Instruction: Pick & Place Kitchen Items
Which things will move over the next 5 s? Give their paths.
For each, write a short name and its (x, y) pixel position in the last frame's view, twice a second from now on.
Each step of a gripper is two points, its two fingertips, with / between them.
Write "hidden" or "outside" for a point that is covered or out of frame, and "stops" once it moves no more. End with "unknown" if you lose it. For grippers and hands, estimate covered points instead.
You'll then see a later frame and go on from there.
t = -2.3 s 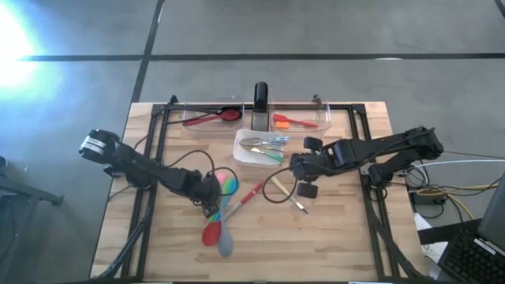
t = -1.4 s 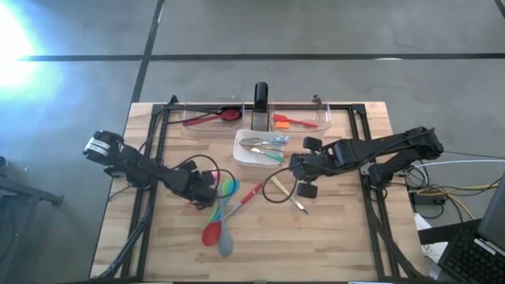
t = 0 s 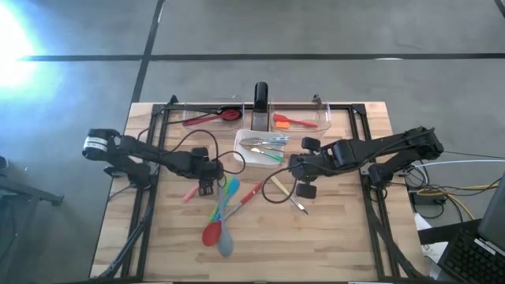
pink silicone spatula: (202, 184) (202, 183) (202, 182) (199, 175) (199, 177) (199, 177) (199, 177) (200, 175) (200, 170) (200, 165) (198, 160)
robot's left gripper: (210, 166)/(212, 177) (211, 166)/(213, 177) (209, 162)/(212, 173) (209, 169)/(209, 171) (210, 170)/(210, 171) (211, 166)/(212, 177) (213, 159)/(213, 173) (212, 157)/(212, 169) (207, 163)/(207, 171) (209, 167)/(209, 168) (209, 163)/(209, 164)

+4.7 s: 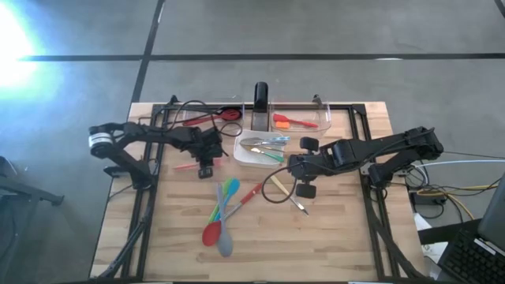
pink silicone spatula: (200, 164) (196, 158) (219, 135) (233, 144) (243, 150) (253, 151) (257, 151) hidden (298, 100) (298, 105) (297, 109)
robot's left gripper: (209, 167)/(209, 168) (211, 155)/(211, 156) (231, 132)/(231, 133) (239, 139)/(239, 141) (250, 147)/(250, 148) (260, 149)/(260, 151) (262, 151)/(261, 152) (259, 139)/(257, 155) (258, 136)/(258, 152) stops
robot's right gripper: (293, 170)/(294, 167) (294, 170)/(294, 167) (278, 171)/(278, 168) (256, 166)/(256, 163) (251, 165)/(252, 157) (250, 162)/(252, 153) (252, 160)/(252, 159) (285, 129)/(285, 129) (308, 111)/(309, 110) (307, 115)/(307, 114) (307, 118)/(307, 117)

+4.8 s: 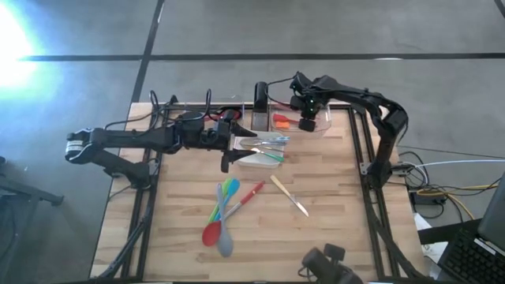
pink silicone spatula: (297, 107) (296, 112) (295, 116) (294, 122) stops
gray serving spoon: (223, 226) (223, 226) (223, 226) (223, 226) (223, 226) (223, 226) (223, 226) (223, 225) (226, 222) (231, 214) (224, 175)
robot's left gripper: (257, 135)/(256, 151) (257, 135)/(256, 151) (257, 135)/(256, 151) (257, 134)/(257, 151) (249, 148)/(248, 163) (222, 174)/(219, 188) (222, 190)/(215, 204) (224, 197)/(215, 208) (223, 198)/(215, 207) (220, 200)/(217, 203) (206, 171)/(204, 175)
robot's right gripper: (306, 117)/(306, 116) (306, 121)/(306, 120) (305, 122)/(306, 120) (308, 118)/(309, 113) (308, 121)/(310, 116) (309, 147)/(309, 142) stops

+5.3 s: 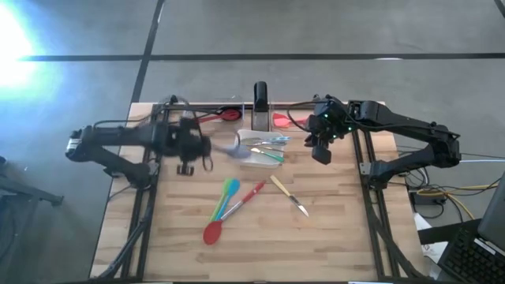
gray serving spoon: (219, 148) (209, 119) (209, 113) (210, 113) (212, 114) (212, 118) stops
robot's left gripper: (197, 144)/(196, 148) (187, 115)/(187, 119) (194, 113)/(194, 117) (194, 111)/(195, 115) (193, 105)/(194, 116) (188, 98)/(190, 111) (209, 124)/(213, 137) (224, 159)/(224, 172) (230, 169)/(231, 181) (232, 172)/(233, 185) (233, 177)/(233, 189)

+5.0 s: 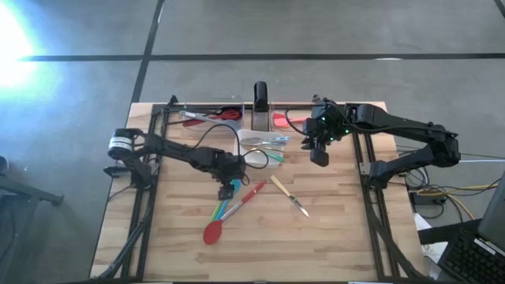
green silicone spatula: (222, 198) (222, 198) (221, 198) (221, 198) (221, 198) (221, 198) (216, 200) (212, 202) (210, 199) (220, 177) (244, 151)
robot's left gripper: (233, 177)/(233, 189) (233, 183)/(233, 194) (231, 187)/(231, 198) (231, 188)/(230, 201) (221, 189)/(223, 203) (222, 184)/(225, 199) (218, 183)/(221, 197) (220, 190)/(220, 192) (221, 192)/(221, 193) (232, 170)/(232, 171) (248, 143)/(248, 145)
robot's right gripper: (302, 149)/(302, 144) (302, 149)/(302, 145) (302, 149)/(302, 145) (302, 149)/(302, 145) (302, 149)/(302, 145) (302, 149)/(302, 145) (301, 148)/(302, 145) (301, 148)/(302, 145) (302, 148)/(302, 145) (302, 154)/(302, 150) (279, 157)/(278, 153)

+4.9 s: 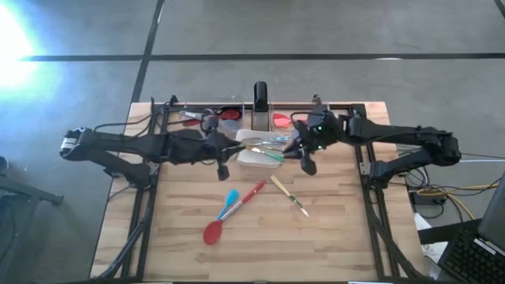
green silicone spatula: (241, 151) (255, 147) (263, 146) (266, 142) (286, 122) (307, 102) (304, 104) (300, 107) (297, 110) (295, 114) (294, 117)
robot's left gripper: (245, 145)/(245, 147) (257, 142)/(257, 144) (264, 138)/(265, 140) (267, 136)/(267, 138) (258, 135)/(259, 142) (244, 138)/(245, 142) (240, 135)/(242, 139) (235, 133)/(236, 137) (230, 129)/(231, 133) stops
robot's right gripper: (284, 158)/(283, 154) (271, 152)/(271, 148) (267, 153)/(266, 145) (259, 154)/(259, 152) (279, 134)/(279, 133) (312, 110)/(312, 109) (312, 110)/(312, 110) (307, 113)/(307, 112) (305, 118)/(305, 118) (304, 119)/(305, 117) (306, 114)/(307, 109)

